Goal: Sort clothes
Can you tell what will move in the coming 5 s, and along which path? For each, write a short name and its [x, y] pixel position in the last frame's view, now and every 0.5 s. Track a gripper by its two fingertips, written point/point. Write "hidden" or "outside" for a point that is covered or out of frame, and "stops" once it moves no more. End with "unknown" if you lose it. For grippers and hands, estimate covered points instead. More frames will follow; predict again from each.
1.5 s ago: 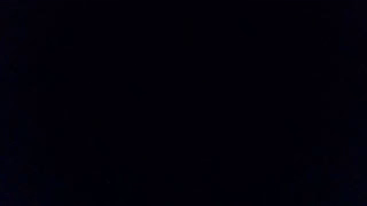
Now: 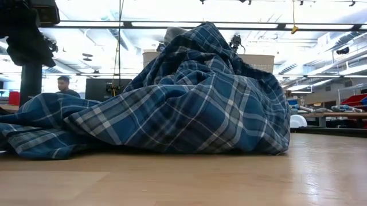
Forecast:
blue plaid garment: [171, 105] [172, 108] [180, 110] [182, 108] stops
gray garment: [190, 47] [190, 47] [190, 47] [190, 47] [191, 49] [195, 58] hidden hidden hidden hidden hidden
left gripper: [54, 65]/[49, 66] [57, 64]/[52, 66] [57, 64]/[52, 66] [57, 64]/[52, 66] [58, 61]/[53, 64] [61, 48]/[60, 58] [62, 54]/[60, 64] [38, 89]/[41, 91] [10, 127]/[19, 121] [30, 111]/[34, 110] [122, 14]/[124, 11]
right gripper: outside [201, 63]/[206, 65] [244, 90]/[252, 92] outside outside [205, 62]/[210, 64] [202, 58]/[207, 60] outside outside outside outside

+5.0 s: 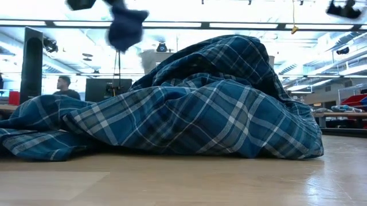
blue sock: [126, 28] [174, 27] hidden hidden hidden hidden hidden hidden hidden hidden hidden
left gripper: [122, 14]/[124, 11] [173, 18]/[175, 16] [144, 19]/[147, 16] [115, 21]/[120, 16] [72, 21]/[81, 11] outside outside outside [181, 25]/[184, 23] [163, 25]/[165, 23] [133, 26]/[132, 22]
right gripper: outside outside outside outside outside outside outside outside [314, 31]/[332, 33] [308, 35]/[324, 37] [298, 42]/[309, 43]

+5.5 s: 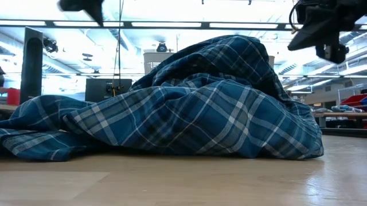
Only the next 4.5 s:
blue plaid garment: [184, 107] [184, 107] [186, 108] [203, 82] [225, 38] [220, 12] [197, 48] [200, 68] [206, 75] [211, 68]
white perforated basket: [208, 93] [208, 93] [208, 93] [208, 93] [208, 93] [208, 93] [207, 93] [205, 91] [208, 87] [210, 84]
left gripper: [102, 26]/[100, 22] [80, 94]/[83, 89] [110, 101]/[114, 98] [142, 62]/[146, 60] [167, 7]/[171, 5] outside [180, 35]/[184, 33] [174, 63]/[182, 61] [169, 67]/[183, 66] [168, 50]/[180, 48]
right gripper: [288, 48]/[295, 49] [311, 82]/[317, 81] [271, 111]/[277, 112] [245, 76]/[250, 78] [231, 14]/[236, 15] outside [214, 33]/[219, 34] [224, 63]/[233, 63] [236, 69]/[248, 69] [252, 51]/[265, 51]

